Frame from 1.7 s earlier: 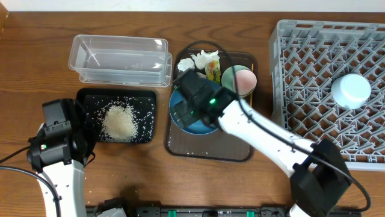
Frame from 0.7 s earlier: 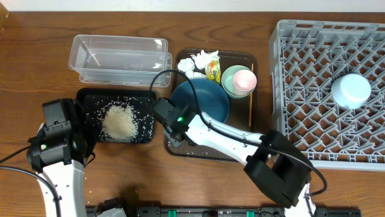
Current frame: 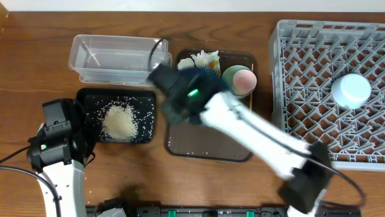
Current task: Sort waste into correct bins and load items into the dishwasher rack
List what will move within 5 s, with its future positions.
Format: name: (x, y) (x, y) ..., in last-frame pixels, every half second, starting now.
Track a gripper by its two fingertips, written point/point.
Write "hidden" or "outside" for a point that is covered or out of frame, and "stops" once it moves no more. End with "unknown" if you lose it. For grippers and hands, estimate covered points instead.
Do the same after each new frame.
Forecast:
large blue bowl: (199, 94) (276, 80) (328, 84) (327, 97) (328, 94) (332, 96) (340, 101) (347, 105) (352, 109) (351, 128) (351, 133)
robot's right gripper: (178, 104)/(178, 104) (318, 35)/(318, 35) (334, 71)/(334, 71) (331, 82)/(331, 82) (334, 79)/(334, 79) (339, 84)/(339, 84) (354, 90)/(354, 90) (371, 97)/(371, 102) (379, 102)/(380, 108) (383, 108)/outside (373, 104)/(384, 126)

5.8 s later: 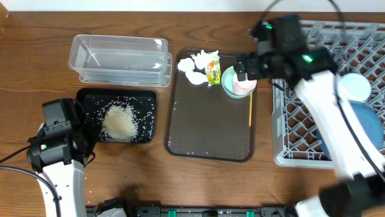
pink cup: (244, 82) (244, 82) (245, 82) (259, 55) (349, 47) (369, 43) (370, 41) (367, 43) (366, 51) (371, 62) (373, 68)
robot's right gripper: (235, 67)/(261, 63) (227, 77)/(243, 73) (235, 80)/(235, 80) (252, 49)/(252, 49) (368, 37)/(368, 37) outside (383, 38)/(383, 38) (377, 44)/(377, 44) (379, 50)/(379, 50) outside outside

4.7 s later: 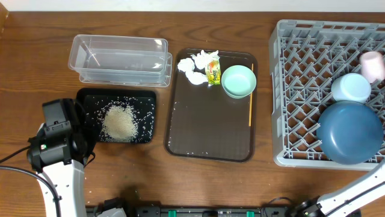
small mint green bowl: (238, 81) (238, 81) (238, 81) (238, 81) (238, 81) (238, 81) (243, 77) (313, 74) (383, 74) (383, 83) (379, 87)
robot's right gripper: outside outside (298, 15)/(319, 19) (210, 57)/(227, 49) (218, 84)/(230, 79) (222, 94)/(230, 91) (228, 87)/(228, 87) (316, 51)/(316, 51) outside outside outside

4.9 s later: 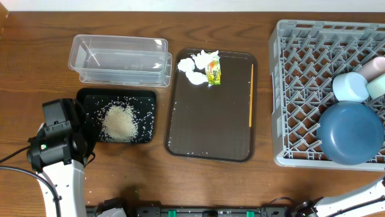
small mint green bowl: (379, 86) (381, 91) (382, 97) (383, 98) (383, 98) (383, 98) (383, 99) (383, 99) (383, 100) (383, 100) (382, 103)

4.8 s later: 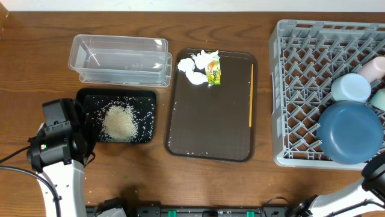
wooden chopstick: (251, 95) (251, 95) (251, 95) (251, 95) (251, 95) (251, 95) (251, 95) (250, 91) (247, 79) (278, 57) (288, 60)
robot's right gripper: outside outside outside (255, 30)/(282, 31) (233, 66)/(262, 61) (225, 83)/(251, 83) (227, 96)/(252, 97) (233, 98)/(250, 99) (242, 97)/(242, 97) (289, 48)/(289, 48) (288, 58)/(297, 59)

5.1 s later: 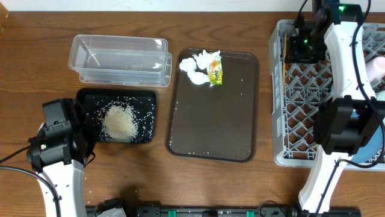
robot's left gripper: (75, 161)/(90, 131) (75, 161)/(90, 131) (75, 161)/(90, 131) (75, 161)/(90, 131) (75, 161)/(90, 131) (80, 159)/(94, 129) (147, 117)/(166, 101) (175, 77)/(205, 73) (188, 68)/(213, 65) (190, 77)/(207, 73) (195, 75)/(195, 75)
robot's right gripper: (286, 61)/(296, 62) (249, 53)/(273, 53) (205, 49)/(234, 44) (273, 49)/(304, 53) (310, 51)/(340, 62) stops

